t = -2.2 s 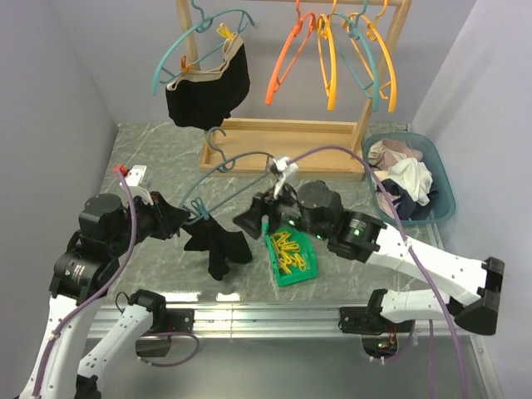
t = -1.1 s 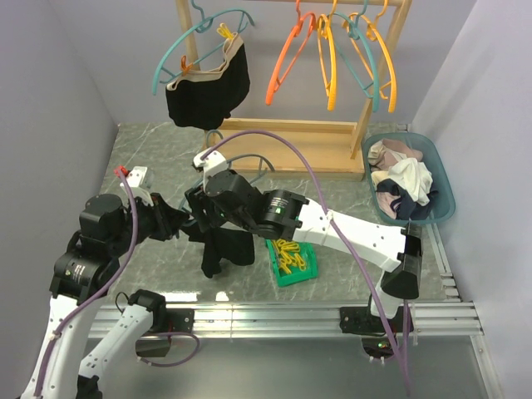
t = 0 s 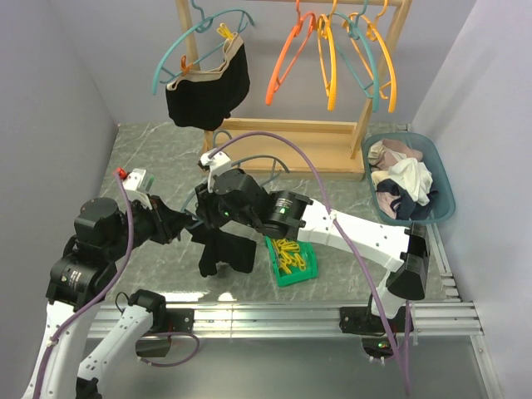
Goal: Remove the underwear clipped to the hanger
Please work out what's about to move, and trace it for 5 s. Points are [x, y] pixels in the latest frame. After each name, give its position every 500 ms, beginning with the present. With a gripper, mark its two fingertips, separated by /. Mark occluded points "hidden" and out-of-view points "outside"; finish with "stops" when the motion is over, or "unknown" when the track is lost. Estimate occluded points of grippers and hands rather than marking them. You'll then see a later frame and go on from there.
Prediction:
blue-gray hanger: [233, 179] [234, 175] [235, 172] [233, 169] [231, 166] [221, 164] [210, 162] [207, 160] [210, 161] [214, 163] [218, 163]
plain black underwear: [223, 247] [227, 241] [230, 234] [231, 227] [232, 219] [227, 216] [221, 213] [221, 210] [224, 212] stops
blue clothespin: hidden hidden hidden hidden [228, 185] [221, 183] [213, 180] hidden hidden hidden hidden
robot's left gripper: [187, 216]/[190, 216] [187, 213]/[190, 214] [188, 211]/[190, 211] [188, 210]/[191, 210] [188, 206]/[190, 206] [186, 199]/[187, 198] [184, 203]/[186, 202] [180, 202]/[182, 201] [185, 204]/[186, 203] stops
robot's right gripper: [198, 211]/[206, 206] [204, 204]/[208, 202] [219, 196]/[223, 194] [224, 194]/[228, 192] [224, 186]/[228, 184] [209, 186]/[236, 178] [194, 147]/[229, 147] [194, 178]/[228, 175] [199, 173]/[231, 169] [211, 175]/[224, 173] [215, 174]/[224, 173]

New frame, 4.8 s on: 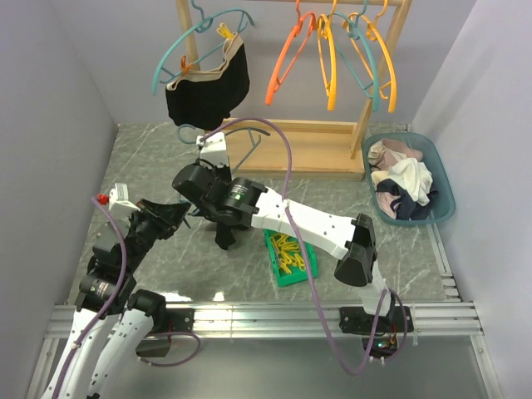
blue-gray hanger: [216, 164] [224, 164] [232, 165] [238, 165] [229, 160] [222, 160] [222, 164] [221, 163] [221, 162] [223, 162] [227, 163]
plain black underwear: [226, 214] [229, 215] [237, 214] [245, 212] [240, 210] stops
blue clothespin: hidden hidden hidden [242, 186] [233, 179] [226, 180] hidden hidden hidden hidden hidden
robot's right gripper: [214, 176]/[223, 175] [219, 176]/[227, 176] [236, 175]/[243, 176] [240, 180]/[245, 180] [234, 181]/[244, 179] [226, 177]/[248, 175] [212, 176]/[241, 170] [210, 180]/[242, 173] [218, 175]/[241, 172] [226, 170]/[236, 168] [226, 171]/[235, 170]

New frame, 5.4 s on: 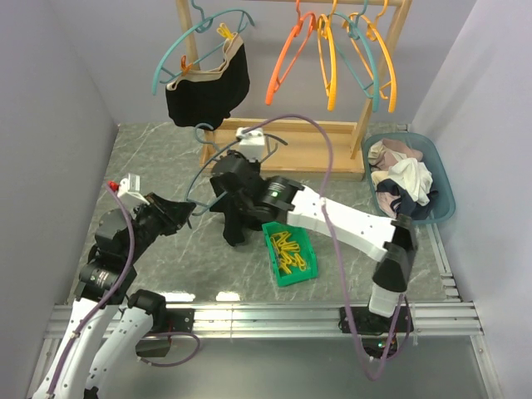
blue-gray hanger: [230, 163] [235, 163] [234, 160] [236, 158] [236, 159] [225, 161] [219, 166] [227, 177] [241, 194] [232, 176] [235, 132]
plain black underwear: [239, 212] [242, 212] [240, 217] [238, 224] stops
blue clothespin: hidden hidden [237, 184] [235, 187] [229, 191] [254, 202] [276, 210] [281, 257] stops
robot's left gripper: [191, 205]/[193, 204] [193, 205]/[194, 205] [193, 204]/[194, 204] [194, 203]/[196, 202] [193, 204]/[195, 203] [180, 207]/[182, 206] [172, 213]/[174, 212] [176, 219]/[179, 218] [185, 228]/[187, 228] [168, 222]/[170, 222] [173, 158]/[176, 158]
robot's right gripper: [233, 170]/[242, 170] [238, 174]/[245, 175] [239, 172]/[243, 174] [238, 182]/[241, 183] [232, 179]/[232, 179] [241, 187]/[243, 186] [286, 229]/[291, 228] [282, 242]/[302, 236] [289, 209]/[316, 203] [301, 205]/[327, 200] [308, 213]/[332, 209]

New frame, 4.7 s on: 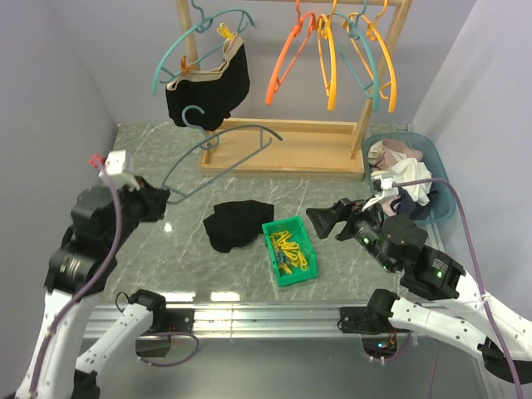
blue-gray hanger: [218, 152] [250, 115] [241, 80] [239, 59] [254, 43] [251, 40] [257, 42] [260, 49] [259, 49] [256, 45] [254, 45]
robot's left gripper: [164, 192]/[167, 191] [192, 135]/[194, 136] [195, 114]/[197, 114] [198, 99]/[199, 99] [218, 77]/[219, 77] [208, 59]/[208, 59] [215, 64]/[215, 65] [207, 69]/[229, 80] [143, 88]/[186, 88] [140, 177]/[176, 174] [127, 202]/[159, 198]
robot's right gripper: [307, 208]/[332, 204] [305, 216]/[330, 211] [305, 221]/[329, 216] [304, 223]/[328, 217] [302, 225]/[326, 218] [300, 226]/[325, 219] [299, 226]/[324, 219] [296, 227]/[321, 221] [290, 230]/[314, 222] [227, 257]/[249, 240] [214, 236]/[237, 222]

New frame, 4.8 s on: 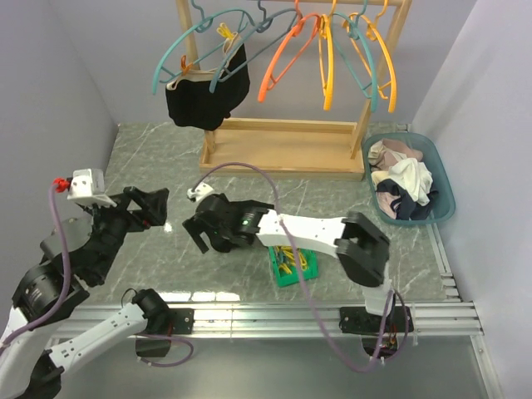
plain black underwear: [238, 224] [241, 222] [239, 220] [309, 187] [358, 172] [387, 172] [407, 174] [408, 179] stops
robot's left gripper: [132, 192]/[165, 189] [129, 207]/[159, 204] [135, 210]/[164, 207] [141, 211]/[169, 209] [152, 211]/[180, 211] [160, 211]/[187, 212] [169, 217]/[195, 217] [173, 212]/[202, 210] [127, 124]/[163, 114] [137, 81]/[172, 80] [149, 78]/[177, 78]
robot's right gripper: [200, 240]/[222, 222] [228, 234]/[252, 222] [238, 227]/[238, 227] [294, 167]/[296, 167] [383, 188]/[385, 189] [433, 153]/[434, 155] [393, 162]/[407, 179] [357, 169]/[379, 185] [321, 214]/[343, 215] [316, 233]/[335, 230] [317, 236]/[336, 232]

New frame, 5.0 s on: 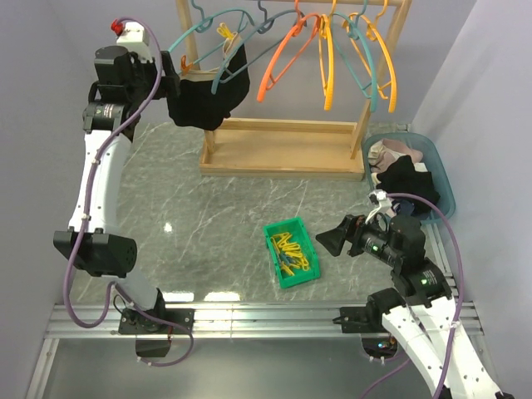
blue-gray hanger: [254, 45] [273, 95] [281, 144] [270, 150] stops
teal hanger: [202, 43] [212, 37] [221, 32] [216, 36] [210, 42] [207, 42] [211, 40] [224, 40] [225, 39] [202, 50] [200, 93]
black underwear with beige waistband: [209, 89] [223, 89] [235, 88] [227, 88] [219, 91] [213, 89] [218, 89] [228, 91] [225, 91] [201, 104] [210, 153]
orange clothespin: [185, 65] [192, 65] [197, 64] [196, 65] [195, 66] [191, 65] [199, 66] [213, 64] [217, 63] [196, 83] [189, 131]
yellow clothespin: [225, 32] [242, 29] [256, 26] [245, 29] [234, 32] [230, 31] [232, 29] [240, 30] [237, 30] [216, 41] [221, 84]
robot's left gripper: [148, 79]/[178, 79] [169, 76]/[169, 76] [165, 73]/[166, 73] [146, 61]/[170, 61] [145, 63]/[179, 65] [160, 71]/[183, 74] [176, 73]/[181, 74] [188, 67]/[191, 68] [191, 61]/[195, 62] [175, 78]/[179, 78] [158, 159]/[161, 160]

